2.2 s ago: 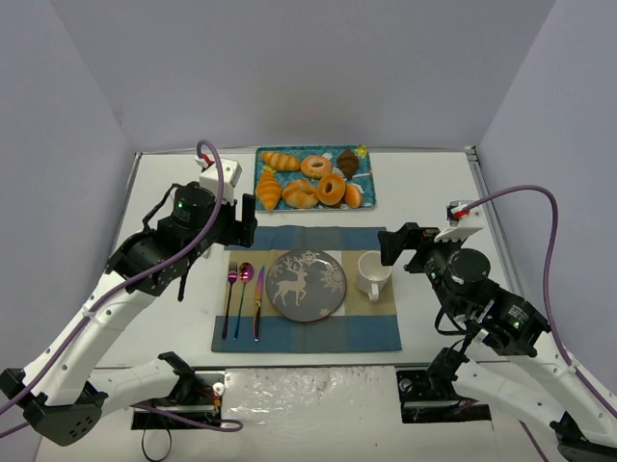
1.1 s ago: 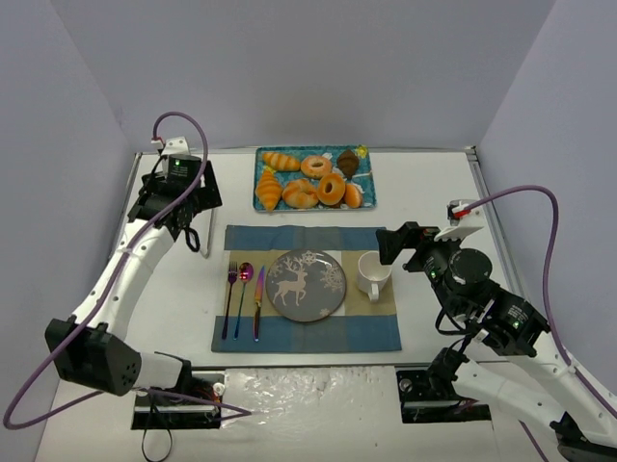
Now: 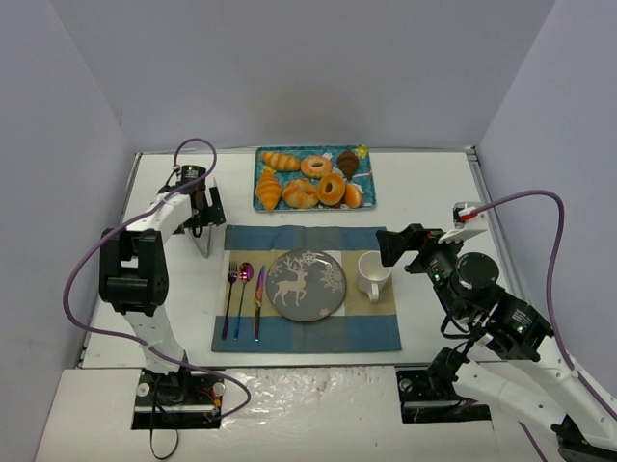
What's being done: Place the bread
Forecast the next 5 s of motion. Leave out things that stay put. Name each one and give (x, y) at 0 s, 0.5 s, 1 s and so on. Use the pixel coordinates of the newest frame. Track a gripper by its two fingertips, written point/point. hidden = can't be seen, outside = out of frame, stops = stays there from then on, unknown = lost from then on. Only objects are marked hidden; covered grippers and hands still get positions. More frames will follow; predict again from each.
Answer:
metal tongs: (199, 218) (199, 218) (199, 218) (200, 217) (201, 212) (196, 197) (197, 184) (232, 179) (252, 189) (256, 195) (257, 196)
left gripper: (180, 201)/(214, 189) (179, 204)/(212, 191) (180, 205)/(212, 193) (185, 203)/(210, 193) (190, 194)/(206, 189) (184, 177)/(199, 172) (183, 163)/(198, 159) (217, 154)/(233, 152) (242, 165)/(258, 164) (249, 173)/(265, 172) (251, 176)/(267, 175)

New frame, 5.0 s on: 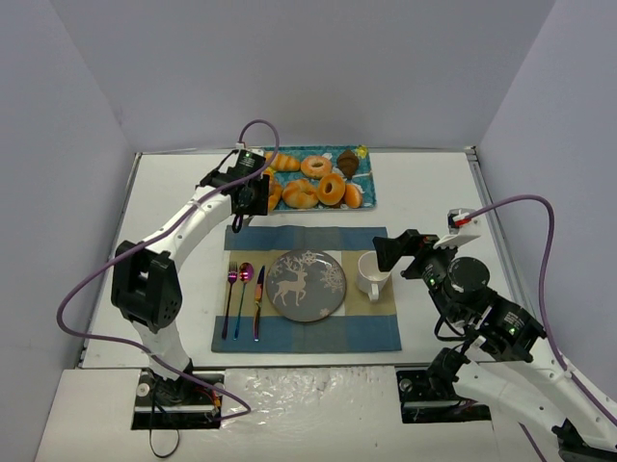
metal tongs: (257, 196) (259, 197) (262, 199) (264, 201) (263, 201) (263, 195) (268, 205) (286, 265) (298, 284) (302, 293) (301, 298)
striped croissant: (268, 190) (268, 190) (268, 190) (269, 190) (269, 189) (271, 182) (283, 187) (313, 238) (327, 259) (332, 270) (329, 274)
left gripper: (251, 176)/(267, 175) (252, 176)/(268, 175) (255, 178)/(272, 178) (258, 181)/(274, 182) (260, 181)/(272, 182) (260, 175)/(271, 176) (264, 184)/(276, 186) (283, 245)/(296, 253) (298, 269)/(310, 278) (303, 280)/(314, 290) (300, 287)/(313, 297)

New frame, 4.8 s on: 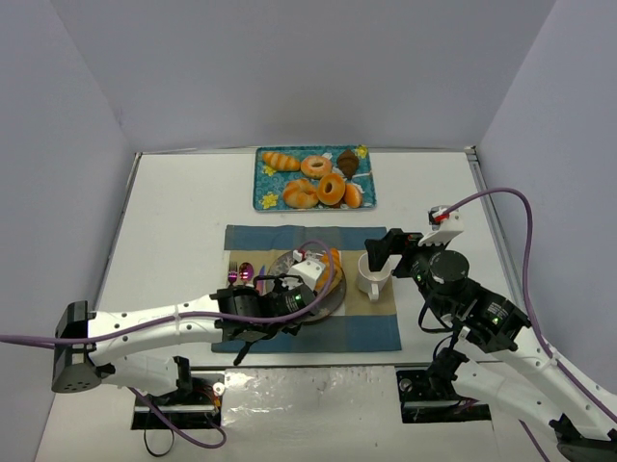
metal tongs: (300, 296) (302, 301) (303, 302) (297, 273) (287, 214) (279, 199) (286, 203) (286, 199) (286, 195) (276, 192) (273, 225)
round twisted bread roll: (300, 193) (300, 193) (300, 193) (300, 193) (300, 193) (300, 193) (300, 193) (301, 189) (302, 185) (295, 174) (301, 206)
left gripper: (300, 285)/(311, 295) (301, 290)/(314, 301) (300, 291)/(316, 304) (289, 253)/(309, 263) (274, 196)/(294, 198) (269, 174)/(288, 175) (275, 181)/(294, 182) (274, 176)/(291, 176) (273, 171)/(287, 171) (262, 167)/(275, 167) (260, 204)/(274, 207)

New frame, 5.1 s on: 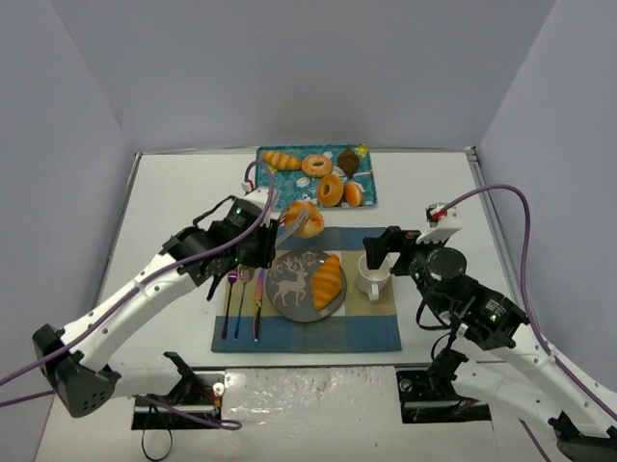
metal tongs: (273, 238) (266, 268) (264, 286) (263, 288) (261, 278) (253, 250) (216, 204) (195, 191) (191, 199) (192, 209) (190, 210)
round twisted bread roll: (304, 219) (294, 252) (291, 268) (288, 270) stops
left gripper: (261, 218)/(276, 221) (251, 249)/(266, 254) (256, 265)/(269, 271) (253, 268)/(270, 274) (246, 257)/(268, 264) (234, 228)/(255, 231) (199, 180)/(217, 179) (180, 168)/(197, 164) (180, 180)/(197, 175) (179, 195)/(200, 186) (173, 195)/(201, 183)

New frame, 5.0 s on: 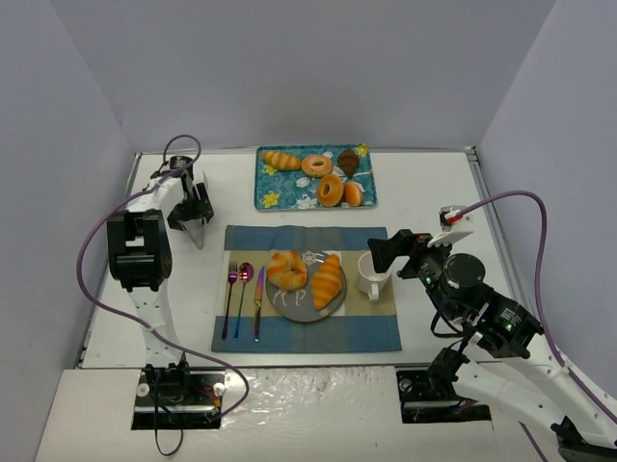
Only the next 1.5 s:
left gripper: (174, 196)/(202, 184) (191, 196)/(219, 189) (215, 199)/(242, 198) (229, 200)/(256, 204)

